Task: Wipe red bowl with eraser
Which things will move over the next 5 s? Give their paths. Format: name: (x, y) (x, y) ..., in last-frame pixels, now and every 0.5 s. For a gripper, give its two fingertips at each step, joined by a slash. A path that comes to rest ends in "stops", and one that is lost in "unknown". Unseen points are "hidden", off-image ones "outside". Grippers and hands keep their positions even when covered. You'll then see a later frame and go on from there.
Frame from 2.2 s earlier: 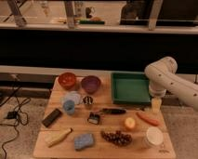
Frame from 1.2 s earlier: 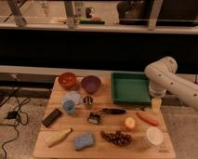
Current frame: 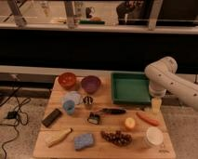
robot's right gripper: (155, 111)/(154, 87) (155, 111)/(154, 87) (155, 111)/(154, 87) (155, 111)/(154, 87) (154, 112)/(152, 88) (153, 113)/(149, 88) (150, 115)/(145, 91) (148, 116)/(141, 94) (147, 117)/(140, 94) (141, 124)/(131, 102) (132, 128)/(120, 105)

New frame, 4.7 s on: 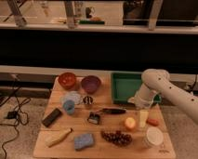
robot's right gripper: (139, 126)/(128, 104) (127, 129)/(113, 107) (127, 129)/(113, 107) (122, 129)/(108, 106) (107, 128)/(93, 106) (95, 130)/(79, 108) (82, 135)/(63, 115) (83, 135)/(64, 115) (82, 136)/(62, 116) (62, 143)/(43, 123) (49, 143)/(29, 123)

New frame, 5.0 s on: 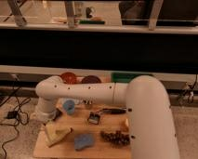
robot's right gripper: (49, 143)/(29, 123) (49, 136)/(30, 117) (49, 138)/(31, 118) (39, 146)/(22, 126) (38, 134)/(22, 116) (40, 131)/(24, 113) (42, 132)/(26, 116) (48, 125)/(33, 110) (54, 125)/(41, 110) (55, 127)/(42, 113) (58, 127)/(45, 111)

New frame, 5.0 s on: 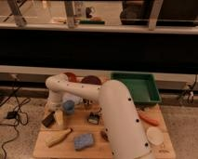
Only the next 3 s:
robot's right gripper: (58, 127)/(45, 111) (56, 126)/(45, 113) (53, 123)/(48, 117) (51, 120)/(50, 119) (50, 121)/(49, 120) (47, 121)/(47, 121) (46, 117)/(45, 116)

